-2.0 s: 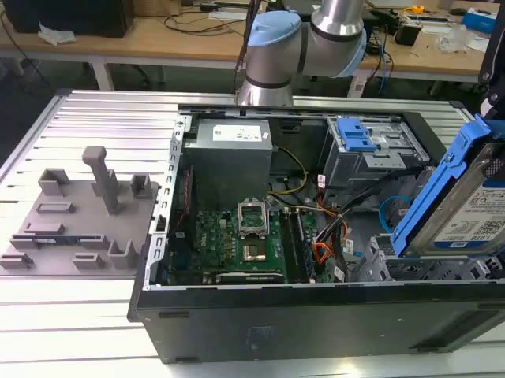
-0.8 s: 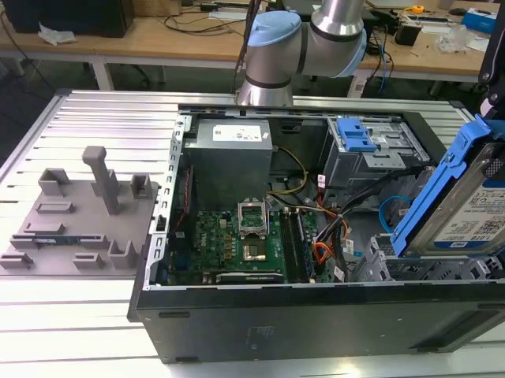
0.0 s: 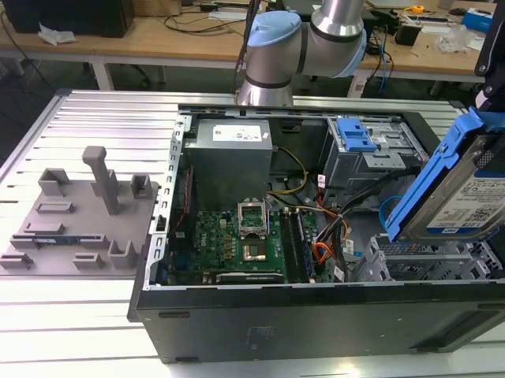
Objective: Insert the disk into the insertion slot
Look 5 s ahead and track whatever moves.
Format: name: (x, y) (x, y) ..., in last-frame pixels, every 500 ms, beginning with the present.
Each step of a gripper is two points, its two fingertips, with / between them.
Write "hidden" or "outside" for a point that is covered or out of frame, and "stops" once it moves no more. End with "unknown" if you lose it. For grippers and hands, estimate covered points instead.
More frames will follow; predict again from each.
hard disk in blue caddy: (476, 180) (479, 179) (482, 178) (485, 177) (482, 173) (473, 167) (472, 169) (471, 170) (469, 172) (468, 175) (468, 177)
gripper: (474, 142)/(492, 167) (472, 140)/(490, 164) (473, 140)/(491, 164) (484, 140)/(502, 164) (479, 134)/(496, 157) (469, 129)/(486, 151) (467, 133)/(483, 154) (465, 135)/(481, 157) (464, 138)/(480, 159) (464, 141)/(479, 162) (462, 143)/(478, 165)

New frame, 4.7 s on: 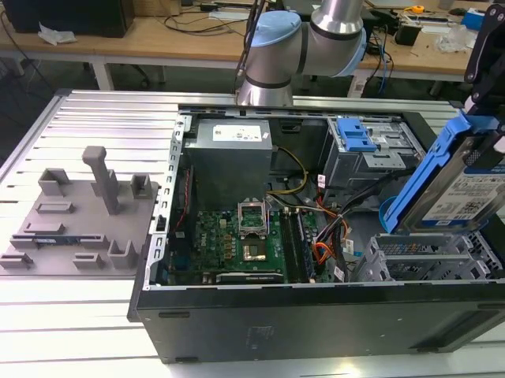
hard disk in blue caddy: (468, 176) (467, 177) (466, 179) (466, 181) (465, 182) (464, 184) (463, 187) (462, 189) (461, 192) (459, 194) (458, 196)
gripper: (463, 142)/(478, 163) (462, 144)/(477, 165) (461, 146)/(476, 168) (460, 148)/(475, 170) (459, 150)/(474, 172) (458, 152)/(473, 174) (458, 154)/(473, 176) (457, 157)/(472, 179) (457, 160)/(472, 182) (457, 162)/(471, 185) (455, 165)/(470, 187)

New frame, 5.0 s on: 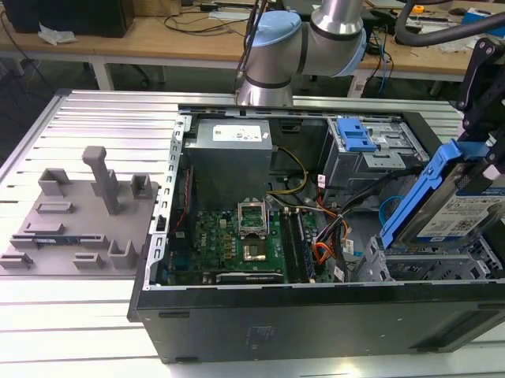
hard disk in blue caddy: (458, 196) (456, 200) (453, 203) (451, 207) (448, 212) (445, 216) (442, 220) (439, 224) (422, 245) (405, 266) (405, 266)
gripper: (455, 165)/(470, 187) (453, 168)/(467, 190) (450, 172)/(464, 194) (447, 176)/(461, 198) (443, 181)/(456, 203) (440, 186)/(453, 208) (437, 191)/(449, 213) (434, 196)/(446, 217) (430, 185)/(453, 227) stops

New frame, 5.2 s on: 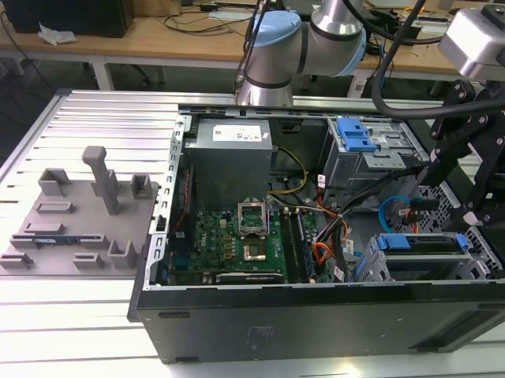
gripper: (430, 185)/(453, 227) (430, 185)/(453, 227) (430, 188)/(455, 227) (436, 203)/(468, 240) (450, 210)/(485, 248) (451, 209)/(485, 245) (434, 191)/(463, 221) (422, 179)/(443, 200) (413, 169)/(432, 188) (428, 170)/(448, 189) (436, 173)/(456, 192)

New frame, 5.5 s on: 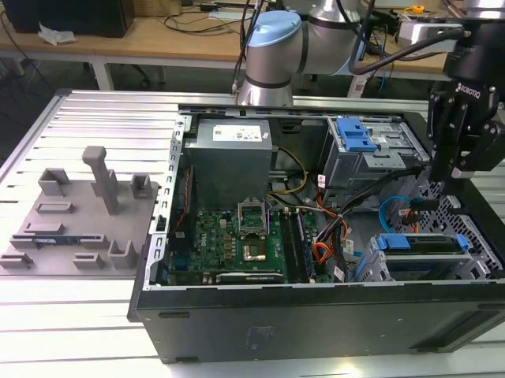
gripper: (438, 181)/(450, 193) (441, 184)/(453, 196) (437, 188)/(449, 200) (431, 191)/(443, 203) (431, 192)/(443, 204) (431, 196)/(442, 208) (424, 192)/(434, 203) (427, 194)/(438, 204) stops

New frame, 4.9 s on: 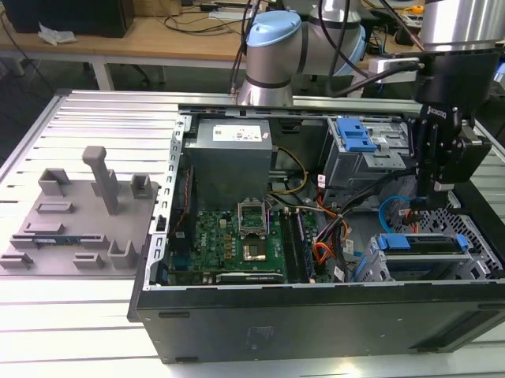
gripper: (425, 196)/(436, 206) (422, 196)/(433, 206) (421, 195)/(431, 204) (421, 196)/(432, 205) (420, 196)/(431, 205) (421, 196)/(431, 205) (421, 196)/(432, 205) (421, 196)/(432, 205) (425, 200)/(428, 202) stops

